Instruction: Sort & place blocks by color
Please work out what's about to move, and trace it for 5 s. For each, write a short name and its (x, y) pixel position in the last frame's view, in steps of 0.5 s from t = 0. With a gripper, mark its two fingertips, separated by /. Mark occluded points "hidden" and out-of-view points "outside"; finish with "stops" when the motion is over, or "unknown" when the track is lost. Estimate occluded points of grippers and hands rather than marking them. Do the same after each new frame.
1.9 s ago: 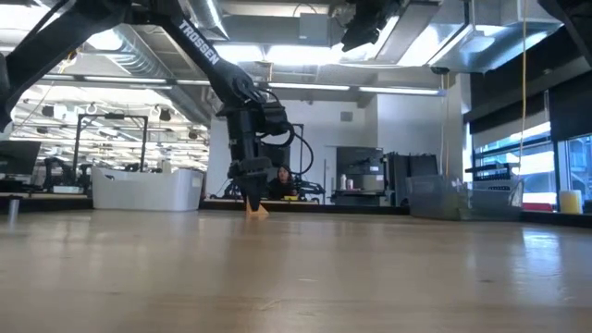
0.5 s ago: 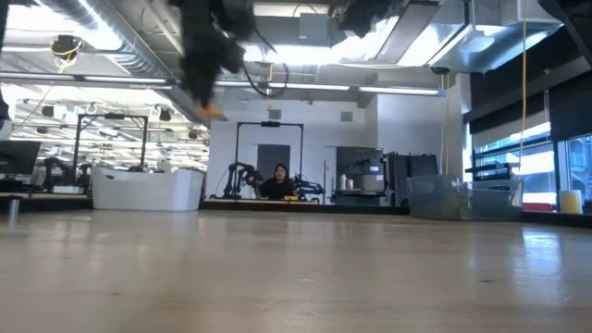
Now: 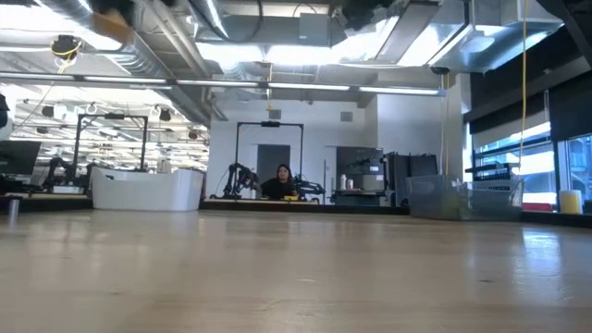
robot's left gripper: (109, 32)/(110, 18) outside outside outside (32, 54)/(31, 52) (139, 20)/(139, 20) (143, 6)/(143, 6) (135, 13)/(135, 13) (114, 6)/(114, 6) outside (66, 5)/(66, 5)
robot's right gripper: outside/(347, 13) outside outside outside outside outside outside outside outside (461, 1)/(461, 1) (437, 15)/(437, 15)

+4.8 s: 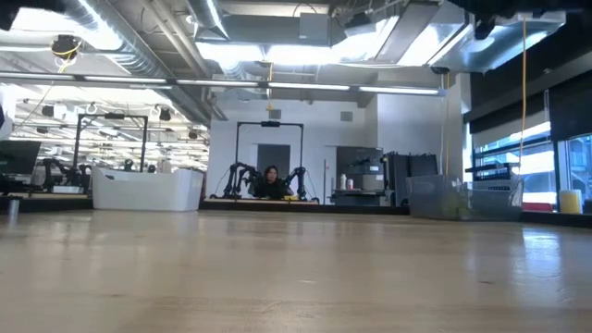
robot's left gripper: (66, 5)/(66, 5) (66, 5)/(66, 5) (66, 6)/(66, 6) (66, 6)/(66, 6) (66, 5)/(66, 5) (70, 9)/(70, 9) (100, 29)/(100, 29) (128, 34)/(128, 34) (151, 77)/(151, 77) (155, 86)/(155, 86) (154, 86)/(154, 86)
robot's right gripper: outside (436, 31)/(436, 31) (449, 25)/(449, 25) outside (465, 38)/(465, 39) (454, 79)/(454, 79) (453, 83)/(453, 83) (453, 82)/(453, 82) (454, 90)/(454, 90) (464, 92)/(464, 92) (476, 87)/(476, 87)

